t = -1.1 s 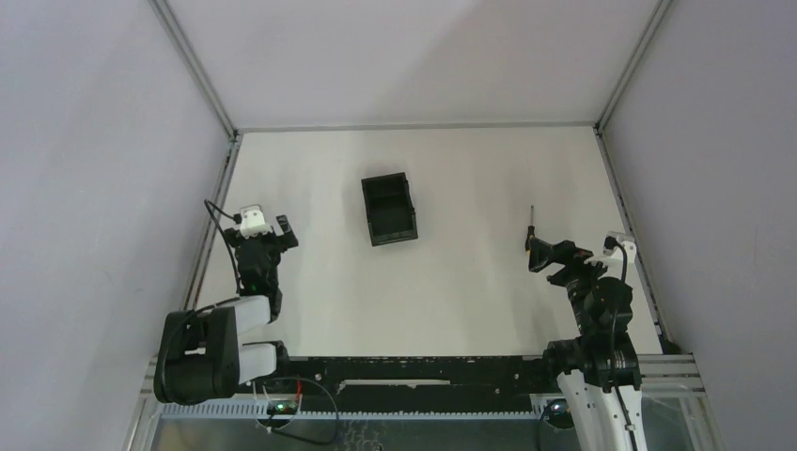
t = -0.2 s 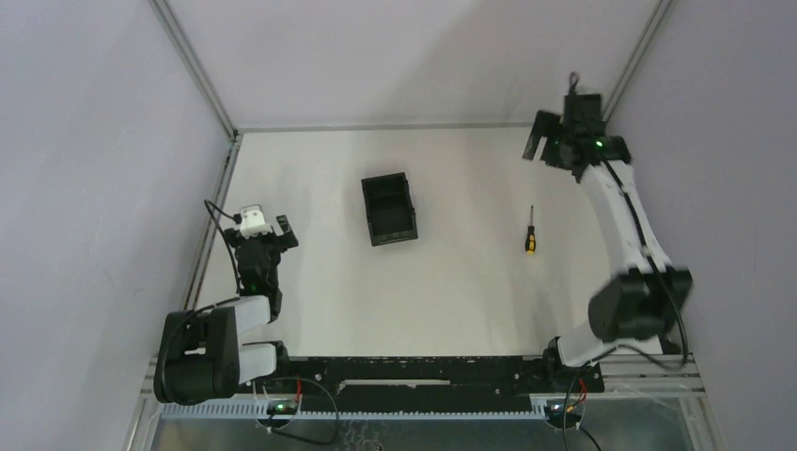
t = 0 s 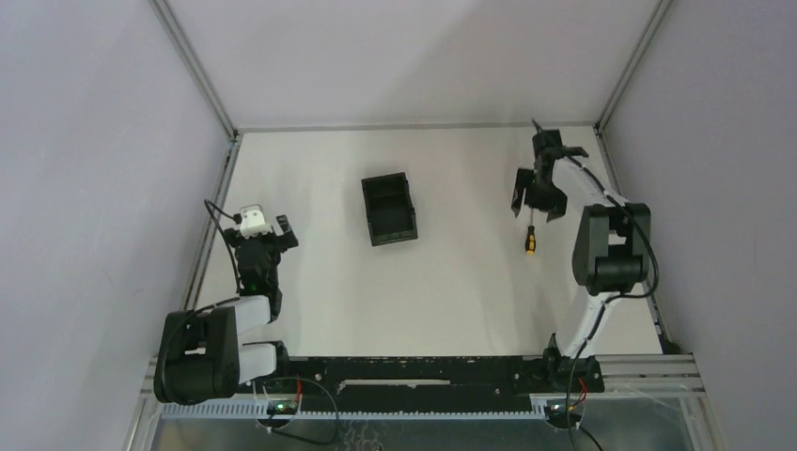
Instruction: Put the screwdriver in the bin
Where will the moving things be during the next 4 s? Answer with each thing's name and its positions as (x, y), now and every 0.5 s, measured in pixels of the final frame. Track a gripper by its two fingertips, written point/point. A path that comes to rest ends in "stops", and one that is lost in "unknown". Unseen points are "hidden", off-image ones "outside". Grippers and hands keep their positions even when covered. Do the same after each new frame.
screwdriver with black and yellow handle: (530, 233) (534, 219) (544, 182) (453, 189) (389, 204) (394, 216) stops
right gripper: (516, 216)/(548, 221) (524, 223)/(540, 223) (537, 187)/(549, 187) (447, 193)/(459, 191) (384, 207)/(395, 202) (387, 217)/(401, 210) (396, 211)/(418, 202) (434, 229)/(456, 225) (484, 272)/(506, 276)

